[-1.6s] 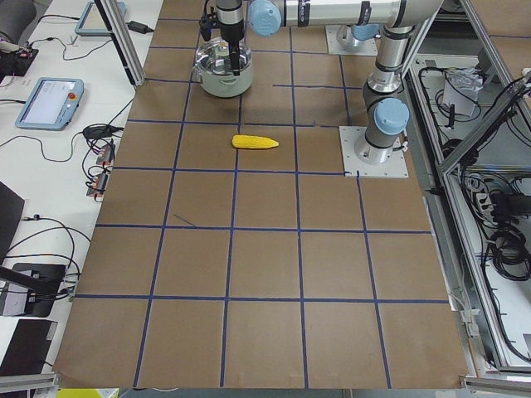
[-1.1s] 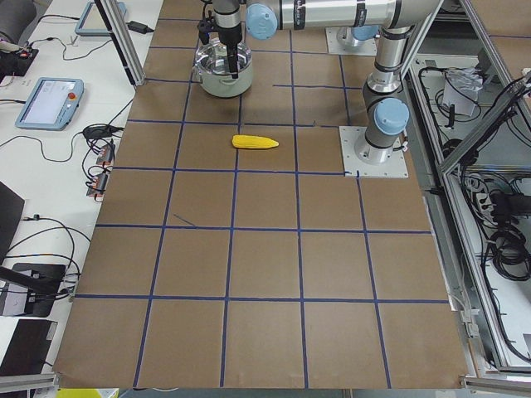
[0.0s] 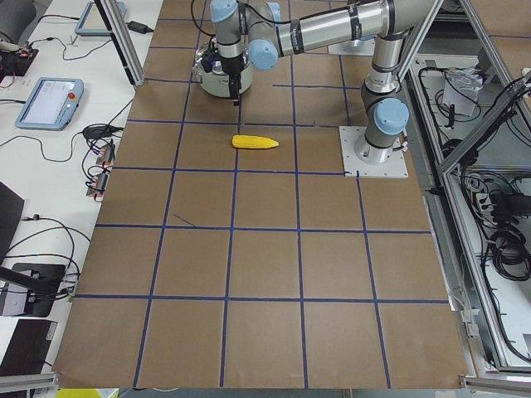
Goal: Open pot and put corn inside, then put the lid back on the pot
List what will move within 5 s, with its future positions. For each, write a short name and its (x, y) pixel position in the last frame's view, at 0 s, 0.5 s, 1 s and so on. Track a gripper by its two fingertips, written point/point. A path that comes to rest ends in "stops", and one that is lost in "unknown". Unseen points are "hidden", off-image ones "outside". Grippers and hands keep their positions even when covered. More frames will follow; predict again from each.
yellow corn cob: (255, 142) (255, 142) (255, 142) (255, 142) (255, 141) (253, 137) (252, 133) (250, 122) (248, 107) (245, 93) (242, 79)
glass pot lid: (222, 55) (222, 55) (222, 55) (222, 55) (222, 55) (222, 55) (222, 55) (222, 52) (222, 47) (221, 34) (220, 21)
robot's left gripper: (237, 106)/(239, 91) (239, 126)/(242, 111) (246, 138)/(249, 122) (244, 141)/(247, 125) (244, 144)/(247, 129) (245, 141)/(246, 135) (243, 135)/(243, 133) (234, 118)/(234, 115) (233, 101)/(233, 99) (235, 100)/(235, 97) (229, 77)/(229, 76)
robot's right gripper: outside (241, 18)/(242, 6) (227, 33)/(228, 21) (215, 49)/(217, 36) (217, 56)/(219, 44) (222, 54)/(224, 42) (223, 55)/(224, 44) (223, 54)/(224, 47) (223, 47)/(224, 40) (220, 18)/(220, 11) outside

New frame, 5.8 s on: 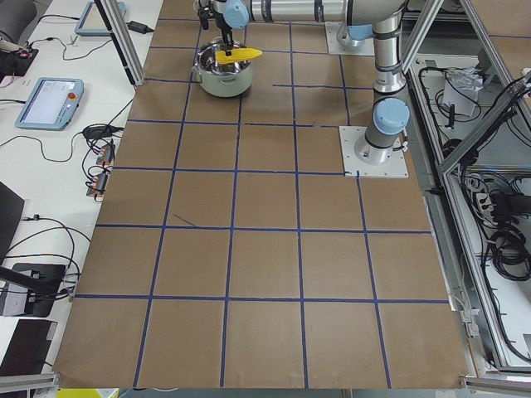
yellow corn cob: (238, 55) (234, 54) (229, 53) (225, 52) (225, 62) (226, 69) stops
glass pot lid: hidden hidden hidden hidden hidden hidden hidden (221, 26) (221, 36) (222, 45) (222, 52)
robot's left gripper: (228, 57)/(228, 55) (220, 51)/(220, 49) (218, 53)/(217, 52) (215, 53)/(214, 51) (217, 57)/(214, 46) (207, 66)/(207, 52) (214, 82)/(216, 66) (229, 89)/(230, 72) (232, 82)/(232, 65) stops
robot's right gripper: outside outside outside outside outside outside (220, 7)/(221, 1) (222, 32)/(224, 25) (220, 48)/(222, 41) (222, 52)/(223, 45) (222, 52)/(223, 45)

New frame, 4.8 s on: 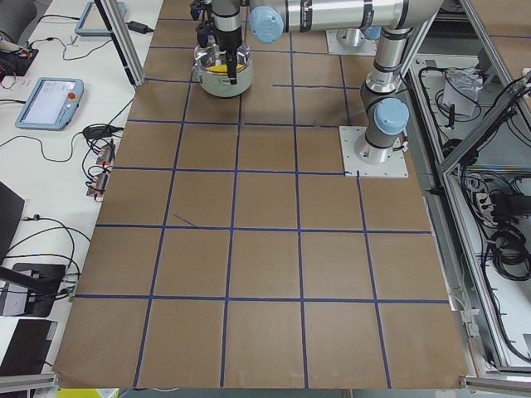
robot's left gripper: (234, 84)/(234, 68) (234, 85)/(234, 68) (234, 86)/(234, 69) (233, 86)/(233, 69) (233, 86)/(233, 69) (233, 86)/(233, 69) (233, 86)/(233, 69) (233, 86)/(233, 69) (233, 86)/(233, 69) (233, 86)/(233, 69) (244, 78)/(243, 62)
robot's right gripper: (222, 52)/(223, 45) (222, 53)/(223, 46) (223, 53)/(224, 46) (223, 53)/(224, 46) (223, 53)/(225, 46) (223, 53)/(224, 46) (222, 53)/(223, 46) (223, 53)/(224, 45) (221, 53)/(223, 40) (211, 42)/(214, 30) outside

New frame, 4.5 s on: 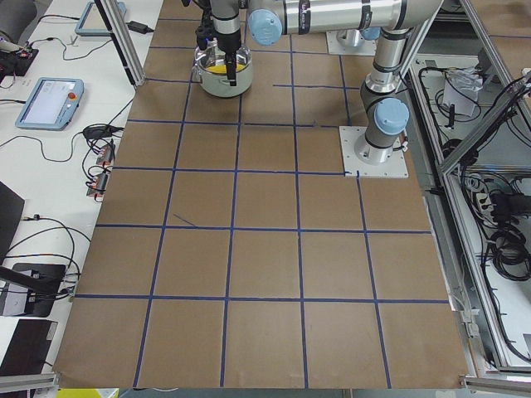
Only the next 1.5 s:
robot's left gripper: (234, 86)/(233, 69) (245, 78)/(244, 61) (251, 76)/(250, 60) (246, 68)/(246, 52)
robot's right gripper: (211, 40)/(213, 28) outside outside outside

